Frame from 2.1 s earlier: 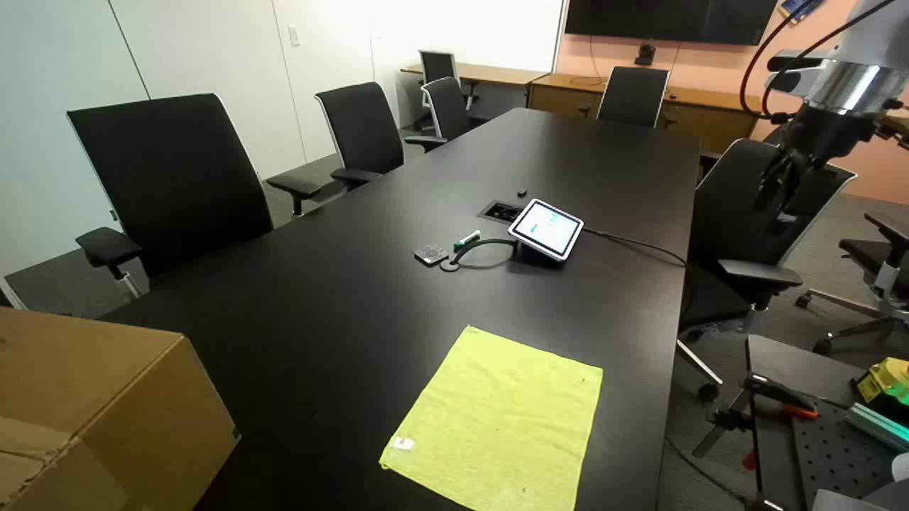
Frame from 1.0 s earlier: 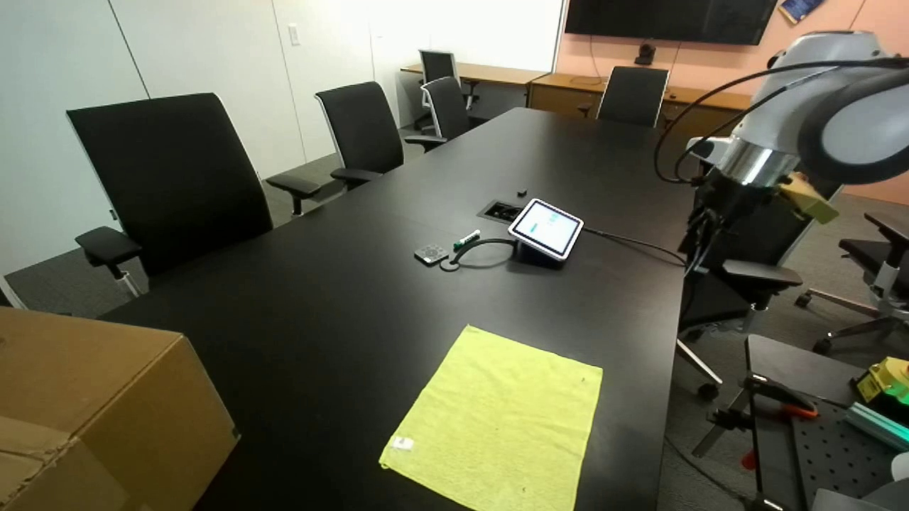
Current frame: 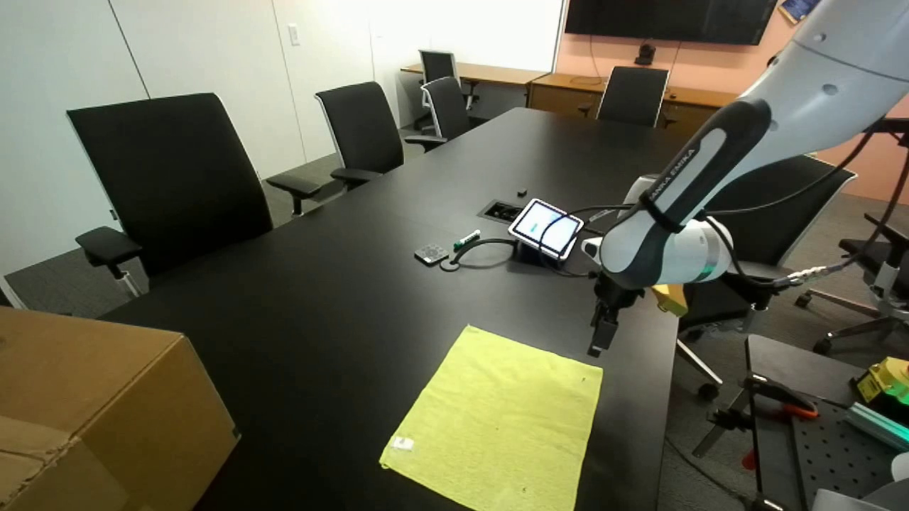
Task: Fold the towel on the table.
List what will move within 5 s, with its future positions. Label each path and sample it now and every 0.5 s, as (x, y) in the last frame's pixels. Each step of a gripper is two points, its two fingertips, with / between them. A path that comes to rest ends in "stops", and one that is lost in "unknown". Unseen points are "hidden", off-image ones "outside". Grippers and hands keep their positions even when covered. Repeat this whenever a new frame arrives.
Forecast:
yellow towel: (501, 424) (501, 424) (501, 424) (503, 424) (509, 422) (511, 416) (506, 408) (494, 407) (481, 406) stops
gripper: (595, 326)/(594, 353) (591, 356)/(588, 382) (591, 364)/(588, 391) (590, 381)/(589, 397) (594, 390)/(594, 392) (584, 365)/(584, 366) (543, 337)/(543, 337) (497, 322)/(496, 323) (477, 316)/(476, 318) (462, 304)/(446, 314) (502, 332)/(481, 356)

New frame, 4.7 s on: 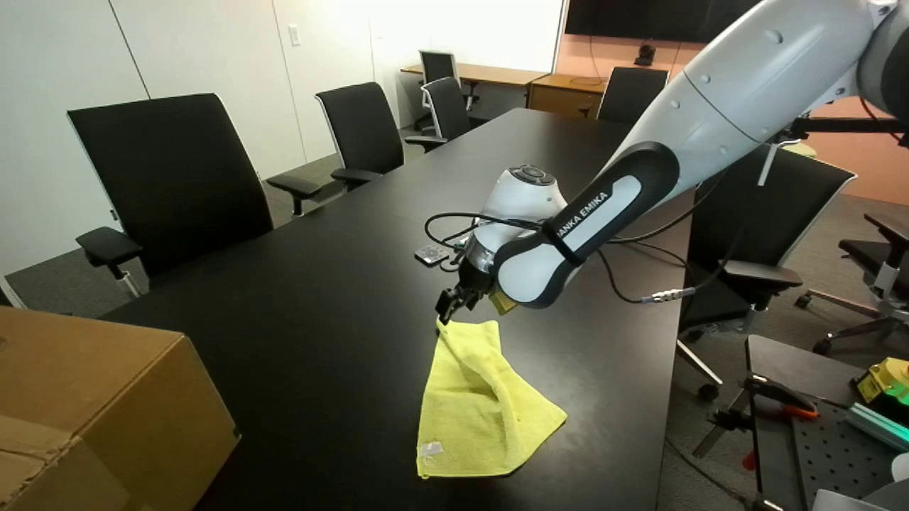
gripper: (468, 307)/(445, 321) (533, 358)/(521, 388) (567, 395)/(572, 435) (565, 409)/(578, 453) (545, 400)/(558, 446) (528, 395)/(539, 439) (529, 396)/(537, 439) (526, 403)/(529, 422) (526, 406)/(527, 408) (511, 390)/(511, 392) (471, 383)/(472, 385)

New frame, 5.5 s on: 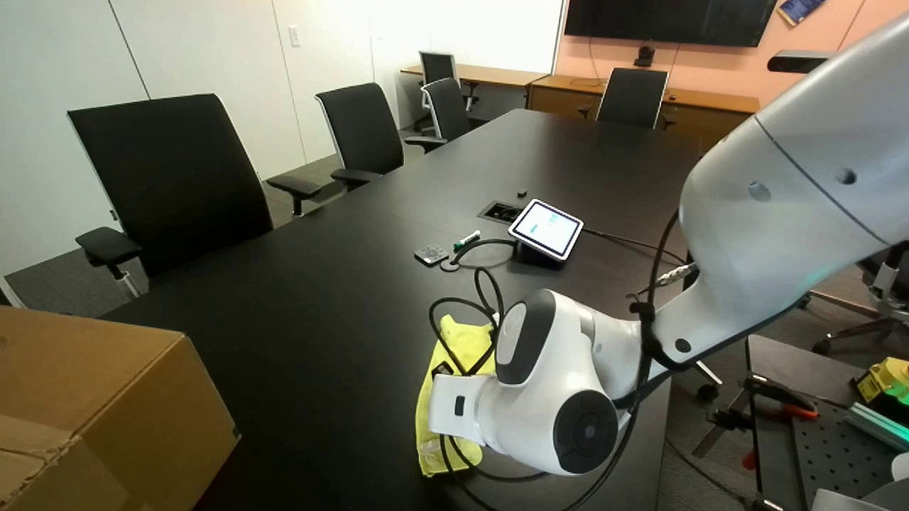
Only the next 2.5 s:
gripper: (439, 396)/(440, 397) (417, 415)/(427, 430) (433, 357)/(450, 404) (521, 279)/(524, 325) (611, 257)/(602, 297) (694, 236)/(693, 271)

